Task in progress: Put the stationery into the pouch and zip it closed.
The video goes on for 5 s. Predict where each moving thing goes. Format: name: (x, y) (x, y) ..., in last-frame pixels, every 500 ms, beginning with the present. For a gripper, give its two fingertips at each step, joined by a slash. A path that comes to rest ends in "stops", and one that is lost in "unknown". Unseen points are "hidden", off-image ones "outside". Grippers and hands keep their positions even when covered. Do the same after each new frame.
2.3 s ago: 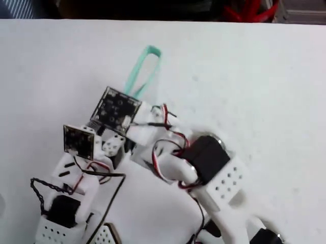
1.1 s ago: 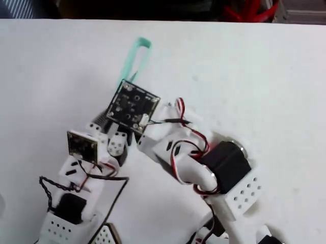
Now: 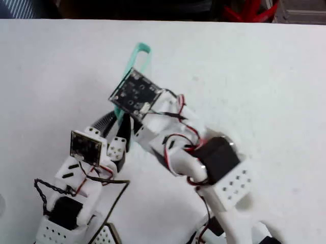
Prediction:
clear pouch with teal trim: (134, 103) (133, 103) (131, 103) (131, 103) (131, 103) (132, 104) (133, 104) (134, 103) (123, 93) (129, 86) (167, 89)
left gripper: (117, 110)/(127, 111) (115, 111)/(125, 110) (113, 111)/(123, 110) (112, 111)/(124, 110) (113, 112)/(125, 110) (113, 113)/(125, 112) (114, 114)/(126, 113) (115, 114)/(127, 112) (106, 102)/(117, 101) (117, 87)/(126, 87) (160, 72)/(165, 75)
right gripper: (127, 107)/(138, 93) (123, 113)/(144, 90) (121, 110)/(136, 90) (123, 106)/(130, 97) (128, 104)/(134, 96) (125, 89)/(131, 82) (131, 58)/(136, 53) (145, 37)/(150, 33) (169, 32)/(179, 26) (206, 43)/(217, 35) (256, 71)/(266, 66)

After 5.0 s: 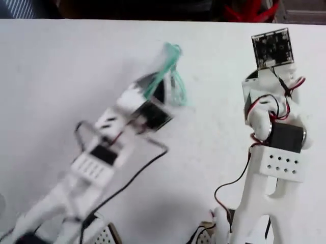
clear pouch with teal trim: (167, 89) (167, 120) (161, 134) stops
left gripper: (160, 72)/(165, 75) (193, 108)/(199, 111) (158, 138)/(178, 144) (84, 100)/(127, 89) (32, 76)/(68, 81) (33, 143)/(66, 143) (70, 138)/(96, 141) (90, 152)/(112, 157) (96, 161)/(112, 164) stops
right gripper: (256, 71)/(266, 66) (265, 82)/(283, 78) (263, 86)/(304, 82) (247, 101)/(257, 96) (223, 125)/(231, 120) (223, 167)/(229, 164) (211, 156)/(216, 153) (192, 139)/(197, 137) (192, 153)/(198, 150) (194, 167)/(200, 164) (195, 169)/(201, 166)

